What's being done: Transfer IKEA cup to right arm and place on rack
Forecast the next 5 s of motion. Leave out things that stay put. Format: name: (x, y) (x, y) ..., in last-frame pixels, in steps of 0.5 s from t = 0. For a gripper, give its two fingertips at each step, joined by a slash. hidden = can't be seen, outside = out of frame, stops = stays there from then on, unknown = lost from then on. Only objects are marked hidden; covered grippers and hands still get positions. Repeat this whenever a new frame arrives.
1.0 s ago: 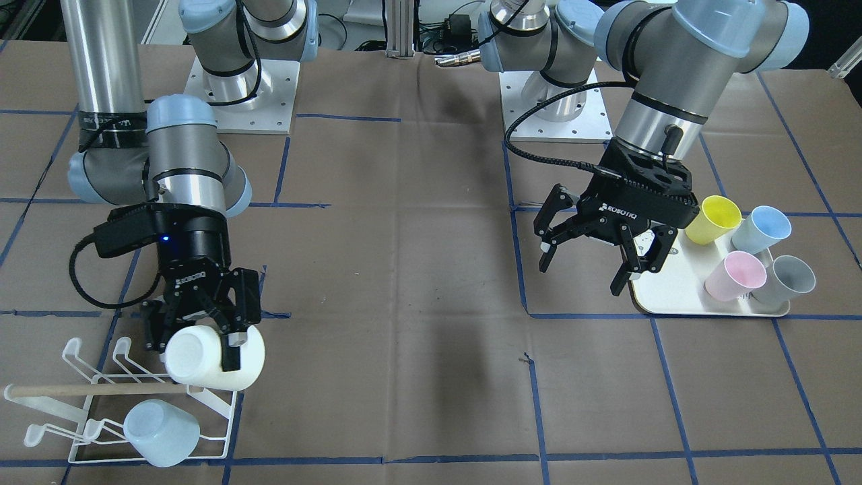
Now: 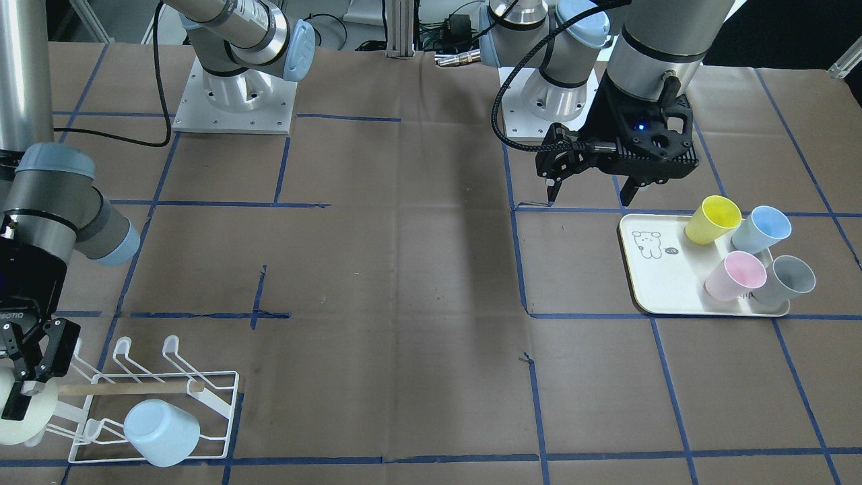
white cup: (22, 411) (23, 419) (25, 428) (28, 436) (37, 438) (46, 441) stops
robot's right gripper: (7, 422)/outside (1, 452)/outside (23, 454)/outside (24, 453)/outside (33, 448)/outside (31, 444)/outside (28, 427)/outside (41, 392)/outside (111, 319)/(54, 320) (178, 220)/(122, 222) (207, 158)/(149, 162)

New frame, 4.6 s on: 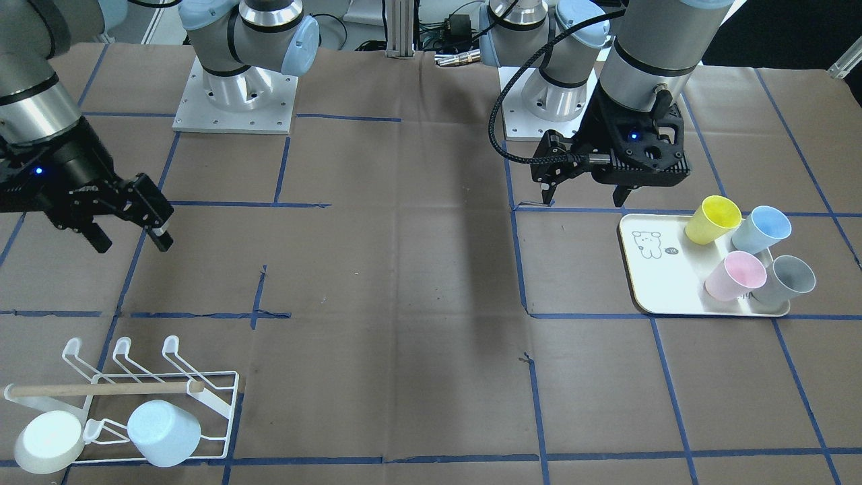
robot's right gripper: (180, 210)/(124, 212) (212, 156)/(154, 161) (271, 181)/(205, 187) (298, 193)/(234, 194) (291, 165)/(228, 165) (281, 160)/(218, 158) stops

